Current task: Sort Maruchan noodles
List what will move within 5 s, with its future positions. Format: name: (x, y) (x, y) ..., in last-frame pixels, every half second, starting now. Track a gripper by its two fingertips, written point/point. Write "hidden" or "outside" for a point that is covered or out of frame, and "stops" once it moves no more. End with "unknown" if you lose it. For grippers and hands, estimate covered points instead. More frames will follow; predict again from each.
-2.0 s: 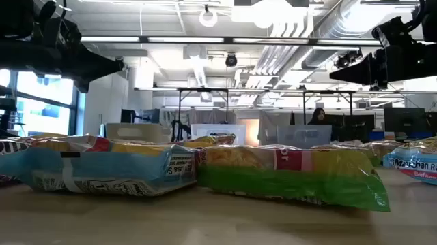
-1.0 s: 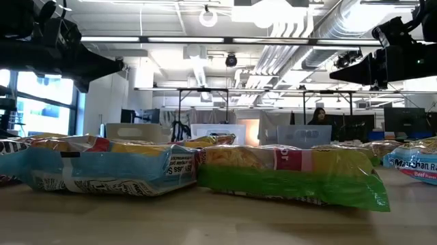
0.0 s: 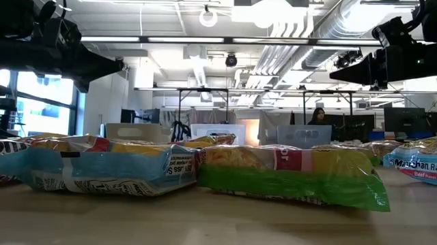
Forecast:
robot's left gripper: (120, 69)/(119, 67) (120, 52)/(119, 50) (127, 50)/(127, 47) (105, 83)/(106, 81) (87, 118)/(92, 118) (87, 133)/(92, 133) (80, 138)/(83, 137) (80, 121)/(80, 121) (85, 125)/(85, 124) (78, 140)/(78, 140) (68, 147)/(68, 147)

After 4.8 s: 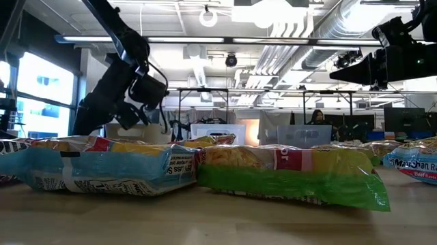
yellow Maruchan ramen packet: (40, 148) (37, 147) (40, 138) (76, 115) (136, 80) (160, 76) (158, 97) (159, 117) (161, 126) (161, 126) (156, 130)
robot's left gripper: (70, 146)/(70, 145) (68, 144)/(68, 144) (62, 131)/(61, 131) (85, 94)/(85, 94) (145, 45)/(145, 45) (161, 54)/(161, 54) (152, 81)/(152, 81) (156, 105)/(156, 105) (155, 111)/(156, 110) (153, 111)/(156, 106) (146, 101)/(149, 97)

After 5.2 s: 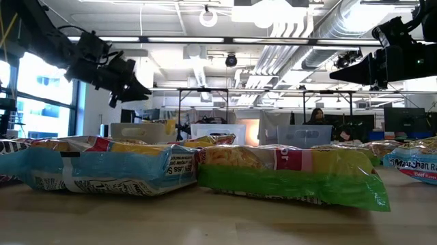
robot's left gripper: (151, 96)/(153, 92) (163, 97)/(163, 97) (165, 105)/(164, 105) (166, 119)/(162, 121) (169, 118)/(166, 120) (165, 120)/(163, 122) (162, 122)/(162, 122) (155, 121)/(155, 121) (153, 118)/(152, 120) (165, 105)/(165, 105) (162, 131)/(162, 131)

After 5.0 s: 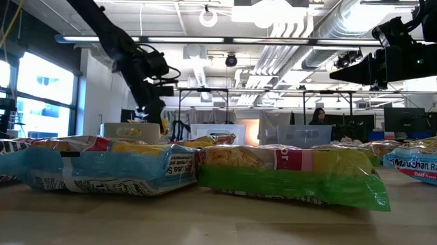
yellow Maruchan ramen packet: (145, 133) (150, 133) (150, 133) (150, 133) (152, 133) stops
grey plastic bin: (135, 140) (147, 140) stops
robot's left gripper: (162, 131)/(162, 131) (171, 132)/(171, 132) (152, 116)/(152, 116) (115, 121)/(115, 121) (127, 135)/(127, 135) (133, 122)/(133, 122) (160, 79)/(160, 79) (127, 116)/(127, 116) (119, 126)/(119, 126) (118, 123)/(118, 123) (145, 115)/(145, 115)

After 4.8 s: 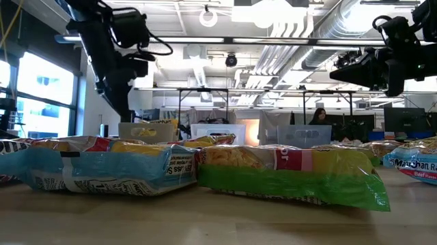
green and pink lime chili shrimp ramen packet: (290, 176) (290, 176) (290, 176) (290, 176) (290, 176) (283, 173) (264, 167) (256, 164) stops
light blue less-sodium ramen packet: (99, 166) (99, 166) (99, 166) (99, 166) (99, 166) (96, 166) (88, 165) stops
robot's left gripper: (127, 119)/(127, 119) (168, 83)/(168, 83) (171, 67)/(171, 67) (173, 87)/(173, 87) (179, 93)/(179, 93) (185, 77)/(185, 77) (184, 80)/(184, 80) (189, 100)/(189, 98) (217, 122)/(215, 114) (219, 140)/(216, 132) (218, 148)/(215, 142)
robot's right gripper: (330, 76)/(330, 76) (331, 48)/(331, 48) (323, 67)/(323, 67) (319, 92)/(317, 100) (313, 94)/(312, 116) (332, 155)/(338, 172) (308, 156)/(311, 164) (275, 154)/(275, 154) (247, 131)/(247, 131) (258, 116)/(258, 117) (281, 107)/(282, 111)

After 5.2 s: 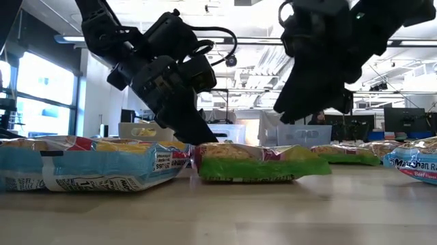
green and pink lime chili shrimp ramen packet: (257, 163) (258, 163) (247, 162) (240, 161) (234, 159) (235, 162) (236, 163) (228, 163) (222, 163) (218, 163) (218, 163)
light blue less-sodium ramen packet: (87, 164) (87, 164) (85, 165) (76, 167) (72, 168) (72, 168) (72, 168) (71, 170) stops
yellow and red ramen packet: (201, 151) (203, 152) (207, 152) (225, 148) (240, 146) (233, 153) (232, 153) (233, 151) (237, 151) stops
robot's left gripper: (217, 151)/(215, 147) (221, 141)/(219, 135) (221, 136)/(220, 131) (214, 134)/(211, 124) (210, 139)/(208, 125) (211, 140)/(210, 126) (188, 130)/(186, 120) (179, 138)/(178, 126) (181, 137)/(179, 126) (190, 140)/(187, 130) (189, 150)/(186, 140)
robot's right gripper: (276, 111)/(282, 121) (260, 146)/(279, 162) (254, 157)/(258, 160) (242, 144)/(242, 144) (234, 124)/(234, 124) (238, 128)/(239, 129) (238, 143)/(252, 156) (237, 153)/(241, 157) (229, 139)/(229, 139) (227, 136)/(227, 136) (265, 113)/(265, 113)

